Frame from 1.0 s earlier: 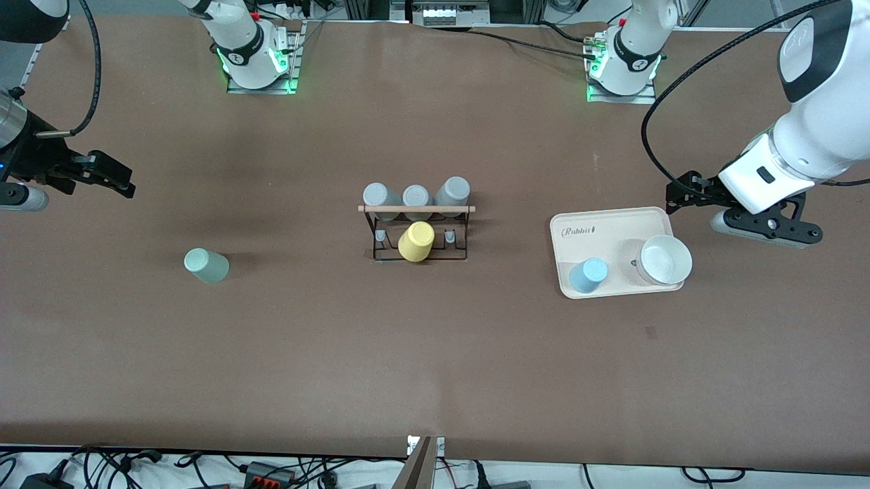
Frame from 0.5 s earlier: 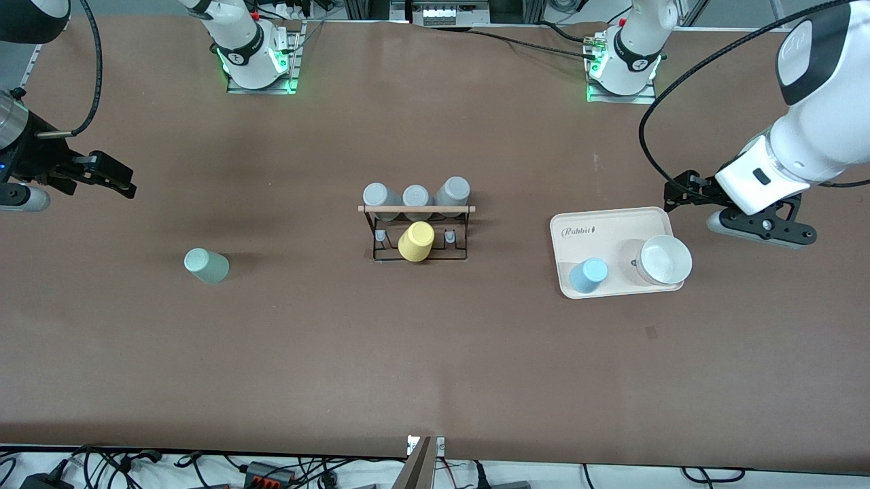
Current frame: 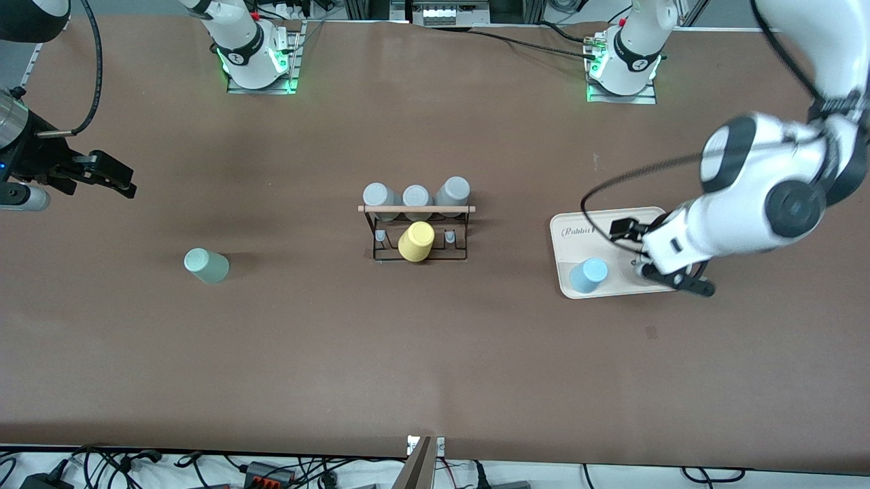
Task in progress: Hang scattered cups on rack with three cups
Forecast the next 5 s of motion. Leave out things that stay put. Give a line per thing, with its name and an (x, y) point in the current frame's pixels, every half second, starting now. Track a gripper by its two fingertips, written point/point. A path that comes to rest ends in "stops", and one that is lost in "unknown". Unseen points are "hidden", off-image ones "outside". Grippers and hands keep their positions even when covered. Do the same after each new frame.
pale green cup: (207, 265) (207, 265) (207, 265) (207, 265) (207, 265) (207, 265) (206, 266) (208, 269) (220, 267) (261, 252) (301, 237)
light blue cup: (587, 276) (587, 276) (587, 276) (587, 276) (587, 276) (580, 278) (545, 278) (476, 258) (448, 243) stops
robot's left gripper: (614, 236)/(655, 249) (592, 255)/(627, 265) (581, 269)/(616, 281) (577, 269)/(611, 282) (574, 266)/(606, 278) (574, 268)/(598, 278) (540, 261)/(567, 276) (470, 236)/(496, 255) (443, 219)/(467, 236) (445, 222)/(469, 239) (465, 242)/(502, 262)
robot's right gripper: (76, 190)/(130, 193) (77, 191)/(131, 194) (105, 206)/(155, 209) (143, 239)/(187, 241) (160, 263)/(199, 261) (175, 260)/(212, 259) (182, 260)/(209, 259) (185, 265)/(210, 263) (182, 260)/(209, 257) (207, 247)/(236, 247) (274, 225)/(302, 229)

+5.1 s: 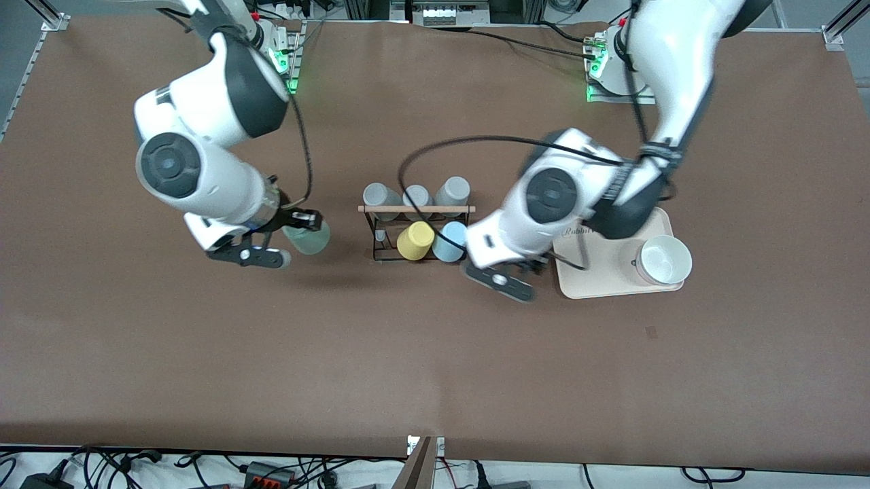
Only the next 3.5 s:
pale green cup: (307, 235) (358, 235) (373, 238) (381, 242) stops
robot's left gripper: (482, 250)/(522, 268) (623, 273)/(673, 280) (716, 235)/(774, 237) (698, 233)/(754, 237) (689, 216)/(741, 216) (699, 218)/(752, 219) (705, 217)/(758, 218) (706, 213)/(758, 213)
robot's right gripper: (285, 221)/(314, 226) (338, 218)/(366, 225) (356, 220)/(383, 227) (363, 230)/(389, 237) (366, 231)/(392, 238) (315, 249)/(359, 253) (156, 253)/(207, 260) (126, 207)/(179, 212)

